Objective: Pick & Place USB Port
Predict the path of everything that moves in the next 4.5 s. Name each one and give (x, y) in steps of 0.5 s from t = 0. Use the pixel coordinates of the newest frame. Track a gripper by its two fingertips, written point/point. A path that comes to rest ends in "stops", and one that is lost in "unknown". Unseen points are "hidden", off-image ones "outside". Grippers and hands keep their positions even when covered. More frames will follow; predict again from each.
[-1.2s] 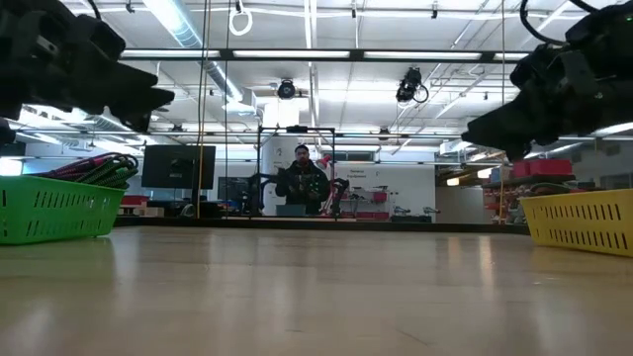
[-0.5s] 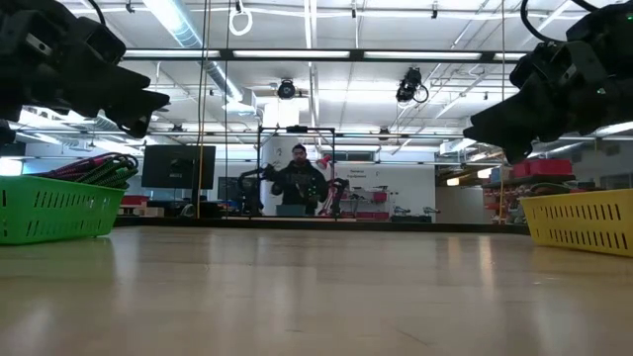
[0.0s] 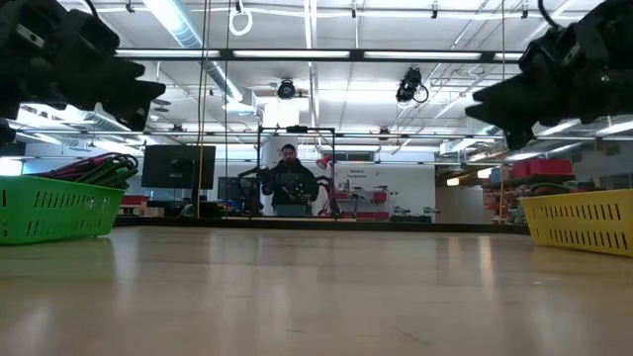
robot's left gripper: (164, 93)/(145, 76) (146, 37)/(119, 16) stops
robot's right gripper: (471, 103)/(465, 116) (509, 13)/(498, 31) outside/(513, 9) outside/(510, 15) (502, 86)/(492, 97) stops

